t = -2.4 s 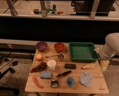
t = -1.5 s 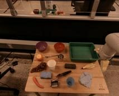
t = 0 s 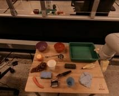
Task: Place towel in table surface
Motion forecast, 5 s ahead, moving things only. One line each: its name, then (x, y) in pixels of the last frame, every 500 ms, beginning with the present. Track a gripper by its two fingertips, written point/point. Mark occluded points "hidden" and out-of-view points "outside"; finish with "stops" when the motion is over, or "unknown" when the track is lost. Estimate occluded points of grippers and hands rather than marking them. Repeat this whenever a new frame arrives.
robot's right gripper: (102, 69)/(95, 52) (101, 73)/(92, 55) (100, 77)/(91, 59) (98, 80)/(89, 62) (99, 81)/(89, 64) (99, 81)/(89, 64) (97, 83)/(87, 66) (95, 86)/(85, 69) (93, 88)/(83, 71) (92, 89)/(82, 73) (90, 91)/(80, 75)

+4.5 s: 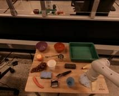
crumpled light blue towel: (86, 80) (86, 80) (86, 80) (86, 80) (85, 80) (85, 81) (85, 80) (85, 78) (86, 76) stops
robot's right gripper: (92, 89)/(82, 73) (90, 91)/(80, 75) (89, 91)/(80, 75) (91, 90)/(81, 74) (88, 88)/(83, 78) (87, 85)/(84, 80) (85, 83)/(84, 81) (86, 80)/(86, 78) (88, 77)/(87, 76) (89, 76)/(88, 74) (88, 77)/(87, 75)

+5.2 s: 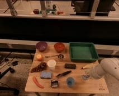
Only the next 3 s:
crumpled light blue towel: (86, 76) (86, 78) (86, 79) (86, 80) (86, 81) (86, 82) (86, 83)
robot's right gripper: (88, 77)/(87, 76) (87, 79)/(86, 78) (87, 81)/(86, 80) (87, 82)/(86, 80) (89, 85)/(85, 78) (91, 88)/(83, 75) (91, 88)/(83, 75)

